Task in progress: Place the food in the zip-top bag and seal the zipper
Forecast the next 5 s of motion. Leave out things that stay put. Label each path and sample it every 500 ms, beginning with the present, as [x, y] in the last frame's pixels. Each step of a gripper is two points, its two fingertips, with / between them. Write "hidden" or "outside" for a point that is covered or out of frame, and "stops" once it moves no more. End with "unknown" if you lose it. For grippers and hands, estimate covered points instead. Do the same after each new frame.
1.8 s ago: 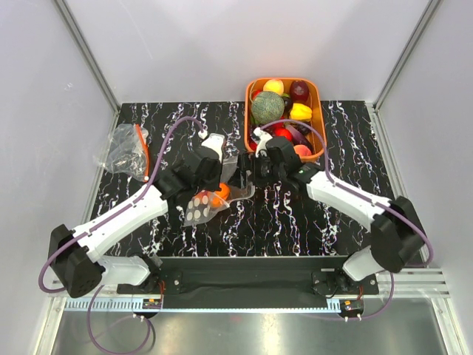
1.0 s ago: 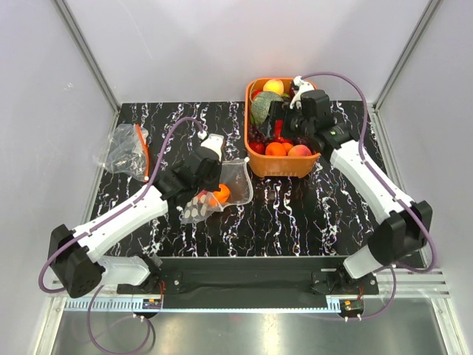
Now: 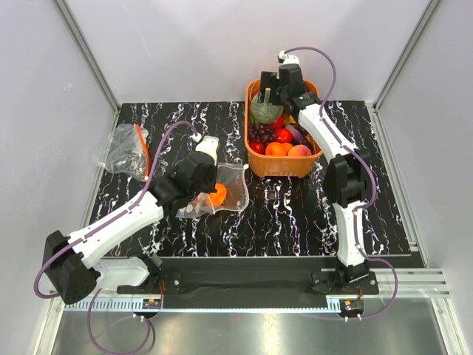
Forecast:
green netted melon: [267, 107] [284, 117] [286, 117] [284, 118] [282, 119] [283, 120] [286, 119] [296, 126] [300, 130] stops
yellow peach: [273, 89] [273, 89] [271, 92] [270, 92] [269, 94] [268, 95] stops
robot's right gripper: [261, 96]/[283, 97] [285, 130]/[309, 132] [285, 102]/[309, 102] [266, 103]/[280, 98] [264, 105]/[277, 100] [263, 108]/[276, 101] [264, 113]/[277, 105] [268, 111]/[280, 103] [271, 118]/[284, 112] [276, 102]/[289, 97] [287, 124]/[298, 123]

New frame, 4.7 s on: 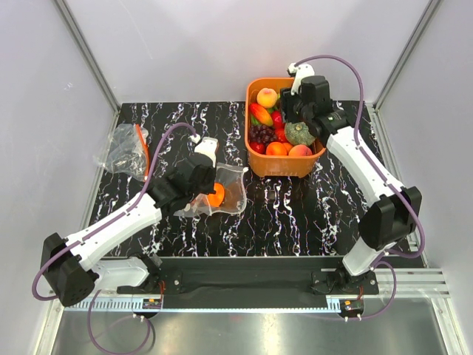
clear polka-dot zip-top bag: [216, 192] [216, 192] [216, 192] [217, 193] [220, 193] [224, 194] [233, 194] [226, 195] [214, 196] [204, 197] [203, 199]
orange: [214, 195] [214, 195] [214, 195] [216, 195] [220, 196] [226, 196] [233, 195] hidden [213, 186] [208, 185] hidden
green netted melon: [300, 130] [300, 130] [300, 130] [293, 135] [273, 158] [248, 185] [243, 188] [232, 190] [217, 199] [208, 202] [206, 203]
small red fruit: [196, 197] [196, 197] [196, 197] [197, 197] [201, 196] [209, 199] [223, 204] [220, 202] [198, 203] [183, 201] [178, 203]
robot's left gripper: [212, 178]/[212, 178] [212, 178]/[212, 178] [212, 178]/[212, 178] [213, 177]/[213, 177] [217, 178]/[217, 178] [222, 176]/[222, 176] [225, 179]/[225, 179] [219, 178]/[219, 178] [205, 176]/[205, 176] [203, 178]/[203, 178] [212, 190]/[212, 190]
robot's right gripper: [280, 111]/[293, 109] [295, 122]/[307, 121] [302, 120]/[303, 120] [302, 107]/[302, 107] [277, 142]/[277, 142] [252, 167]/[252, 167] [237, 173]/[237, 173] [232, 169]/[232, 169] [215, 198]/[215, 198] [207, 205]/[207, 205] [203, 206]/[215, 198]

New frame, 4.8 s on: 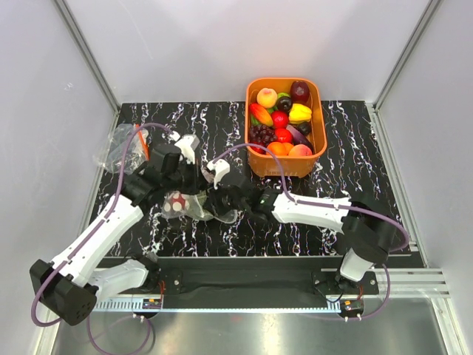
clear polka-dot zip-top bag: [202, 200] [205, 199] [207, 198] [208, 198] [222, 200] [230, 201] [229, 200] [231, 201] stops
orange: hidden hidden [209, 185] [209, 185] hidden [234, 187] [235, 188] [238, 189] stops
green netted melon: [205, 203] [209, 203] [210, 203] [211, 203] [222, 204] [231, 204] [233, 205] [235, 206] stops
small red fruit: [176, 202] [182, 206] [184, 207] [183, 207] [215, 213] [230, 217] [223, 215] stops
robot's left gripper: [209, 185]/[209, 185] [211, 188]/[211, 188] [211, 184]/[211, 184] [209, 185]/[209, 185] [218, 181]/[218, 181] [220, 195]/[220, 195] [210, 185]/[216, 187] [217, 185]/[231, 192] [228, 184]/[236, 188] [238, 190]/[241, 192] [221, 180]/[238, 188]
robot's right gripper: [204, 206]/[209, 203] [212, 203]/[226, 193] [241, 203]/[255, 198] [239, 207]/[240, 207] [227, 175]/[227, 175] [231, 187]/[231, 187] [243, 188]/[243, 188] stops

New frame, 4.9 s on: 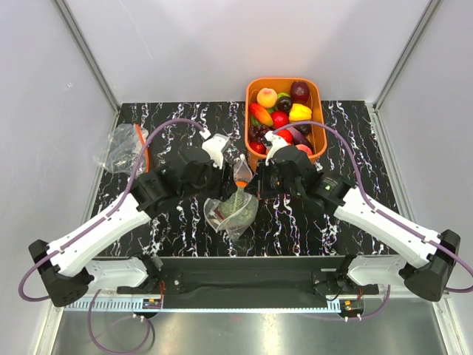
clear polka-dot zip-top bag: [233, 203] [235, 205] [237, 207] [240, 213] [238, 226] [236, 246] [246, 268] [255, 287] [261, 295] [259, 294] [258, 294]
orange: [240, 191] hidden hidden [250, 202] [252, 217] [254, 237] [257, 249] [256, 254] [261, 257] stops
green netted melon: [237, 209] [238, 209] [239, 210] [245, 213] [243, 229] [240, 248] [247, 270] [251, 281] [253, 289] [253, 286] [253, 285]
small red fruit: [222, 214] [225, 218] [228, 222] [241, 230] [233, 238] [224, 245] [227, 257] [231, 262] stops
robot's left gripper: [223, 181]/[236, 187] [223, 184]/[245, 198] [236, 197]/[251, 210] [237, 201]/[238, 201] [236, 219]/[237, 220] [226, 231]/[226, 234] [231, 233]/[231, 236] [233, 235]/[233, 250] [244, 268]/[239, 302] [266, 285]/[273, 322] [272, 293]/[279, 322]
robot's right gripper: [246, 189]/[246, 189] [246, 189]/[246, 189] [245, 188]/[245, 188] [251, 177]/[264, 176] [273, 188]/[288, 181] [257, 220]/[259, 200] [257, 228]/[253, 211] [251, 233]/[248, 215] [248, 208]/[258, 196] [265, 185]/[283, 180] [269, 185]/[287, 181]

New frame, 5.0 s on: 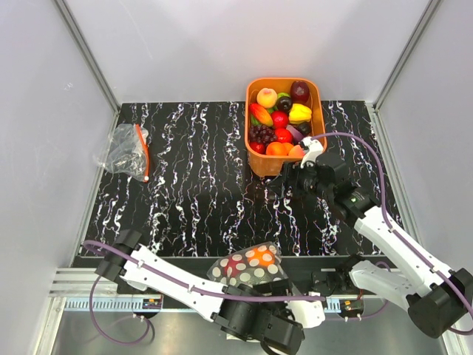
clear polka-dot zip-top bag: [258, 294] [244, 278] [233, 258] [228, 245] [228, 243] [227, 241] [227, 240] [230, 240] [235, 241] [239, 242] [241, 242]
orange: [261, 257] [255, 253] [249, 244] [246, 236] [247, 236] [247, 236] [247, 235] [245, 228] [248, 224] [254, 224] [257, 225]
green netted melon: [253, 285] [244, 275] [236, 261] [234, 251] [234, 250] [234, 249] [234, 248] [237, 243] [243, 241] [248, 242] [250, 244]
small red fruit: [234, 264] [228, 263] [221, 255] [217, 248] [217, 246] [217, 245] [217, 244] [220, 246] [225, 247] [230, 248] [233, 248]
robot's left gripper: [272, 293]/[279, 322] [249, 265]/[249, 265] [226, 225]/[226, 225] [219, 210]/[219, 210] [221, 208]/[221, 208] [218, 204]/[218, 204] [218, 204]/[218, 204] [216, 189]/[230, 207] [244, 185]/[251, 197] [254, 191]/[261, 205] [261, 199]/[263, 202]
robot's right gripper: [269, 185]/[287, 181] [272, 184]/[288, 178] [267, 190]/[277, 181] [261, 218]/[265, 203] [252, 227]/[250, 211] [248, 227]/[247, 211] [247, 218]/[247, 215] [247, 210]/[247, 210] [253, 206]/[253, 206] [256, 208]/[256, 208] [257, 209]/[257, 209]

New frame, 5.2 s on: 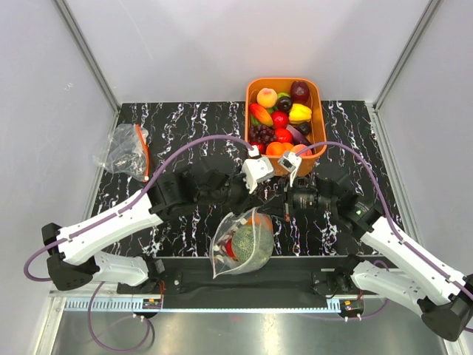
clear polka-dot zip-top bag: [242, 243] [242, 245] [241, 250] [235, 250] [235, 244] [237, 241] [238, 240] [239, 239] [240, 237] [246, 230] [246, 220]
orange: [259, 226] [258, 226] [259, 231] [265, 234] [265, 233] [267, 234] [270, 239] [271, 240] [271, 238] [270, 225] [261, 217]
green netted melon: [251, 244] [252, 245] [251, 248] [246, 253] [241, 247] [241, 246] [240, 245] [239, 244] [238, 241] [243, 236] [244, 229]
robot's left gripper: [262, 199]/[263, 202] [263, 203]/[263, 204] [261, 213]/[261, 214] [253, 219]/[253, 220] [252, 215]/[252, 216] [247, 202]/[252, 214] [247, 210]/[248, 212] [248, 212]/[248, 212] [248, 213]/[248, 214] [237, 219]/[237, 219] [235, 217]/[235, 217]
robot's right gripper: [257, 209]/[257, 209] [258, 210]/[258, 210] [256, 224]/[259, 207] [254, 232]/[254, 211] [249, 221]/[249, 220] [248, 219]/[248, 219] [248, 219]/[248, 219] [250, 222]/[249, 213] [249, 213]/[249, 213] [260, 196]/[260, 196] [276, 180]/[276, 180]

